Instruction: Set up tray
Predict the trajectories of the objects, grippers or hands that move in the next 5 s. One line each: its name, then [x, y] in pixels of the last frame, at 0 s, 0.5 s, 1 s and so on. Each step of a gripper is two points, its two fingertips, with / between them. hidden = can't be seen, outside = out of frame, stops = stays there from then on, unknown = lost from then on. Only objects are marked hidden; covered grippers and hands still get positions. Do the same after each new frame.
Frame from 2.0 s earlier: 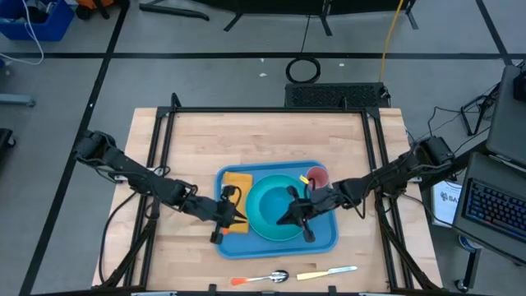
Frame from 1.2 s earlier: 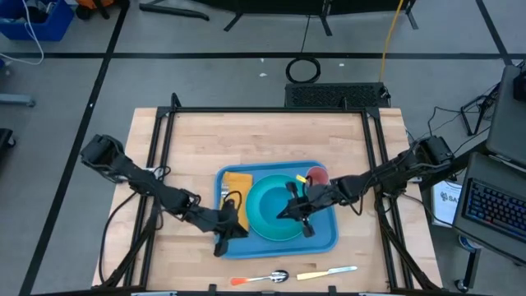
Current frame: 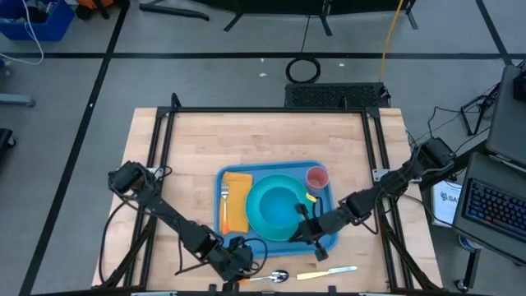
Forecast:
robot's left gripper: [251, 272]/[250, 278] [250, 276]/[249, 286] [250, 276]/[248, 285] [256, 282]/[254, 291] [254, 269]/[254, 272] [257, 267]/[256, 276] [262, 266]/[261, 274] [262, 268]/[262, 269] [263, 269]/[263, 269] [262, 270]/[262, 270] [265, 270]/[263, 279]

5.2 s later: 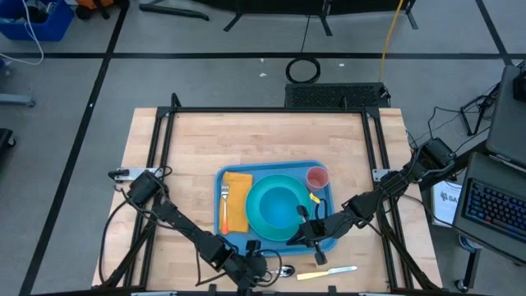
spoon with orange handle: [265, 272] [265, 272] [265, 272] [265, 271] [264, 268] [258, 253] [251, 234] [239, 216] [233, 207] [235, 203] [236, 202]
robot's left gripper: [267, 269]/[265, 280] [269, 269]/[268, 280] [267, 269]/[267, 269] [269, 273]/[269, 273] [269, 267]/[269, 267] [267, 254]/[267, 255] [259, 230]/[260, 231] [240, 207]/[240, 207] [231, 201]/[232, 201] [238, 195]/[239, 195] [235, 195]/[236, 195]

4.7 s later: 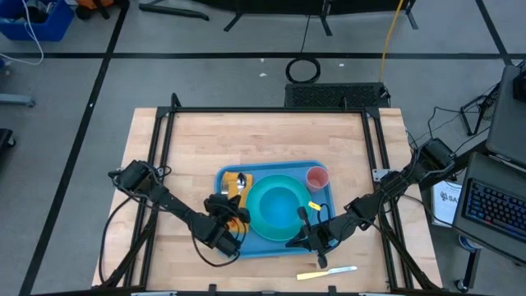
robot's left gripper: [238, 194]/[238, 195] [235, 196]/[235, 196] [235, 197]/[235, 197] [236, 198]/[236, 198] [235, 198]/[236, 198] [235, 198]/[237, 198] [234, 198]/[236, 199] [228, 225]/[229, 227] [216, 239]/[217, 242] [208, 227]/[209, 229] [207, 221]/[208, 224]
robot's right gripper: [286, 246]/[286, 246] [288, 246]/[288, 246] [288, 246]/[288, 246] [288, 246]/[288, 246] [288, 246]/[288, 246] [288, 246]/[288, 246] [288, 246]/[288, 246] [278, 235]/[278, 235] [259, 191]/[258, 189] [246, 177]/[246, 175] [245, 175]/[246, 173]

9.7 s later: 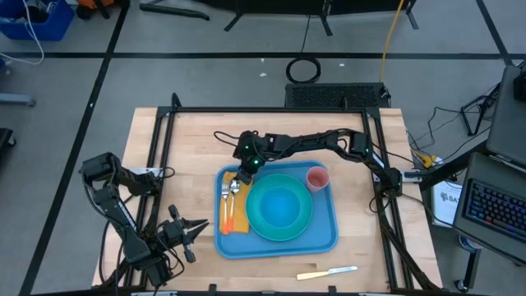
robot's left gripper: [208, 219]/[209, 222] [208, 219]/[209, 222] [208, 219]/[209, 222] [208, 219]/[209, 222] [208, 220]/[209, 222] [208, 219]/[209, 222] [208, 220]/[209, 223] [209, 222]/[209, 225] [211, 222]/[212, 225] [215, 219]/[216, 221] [219, 210]/[221, 212]
robot's right gripper: [236, 178]/[236, 178] [235, 178]/[235, 178] [235, 178]/[235, 178] [234, 178]/[235, 176] [231, 177]/[233, 173] [225, 177]/[226, 173] [236, 187]/[237, 183] [246, 200]/[247, 197] [266, 211]/[266, 210] [281, 213]/[281, 212] [292, 234]/[292, 230]

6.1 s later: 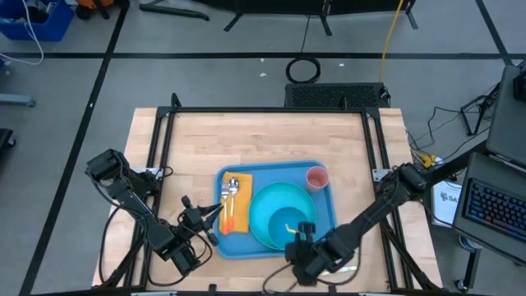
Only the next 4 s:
robot's right gripper: [295, 255]/[295, 254] [294, 248]/[294, 248] [286, 239]/[286, 239] [287, 253]/[287, 251] [289, 256]/[289, 248] [287, 250]/[287, 244] [285, 242]/[285, 237] [286, 241]/[286, 236] [287, 238]/[288, 232]

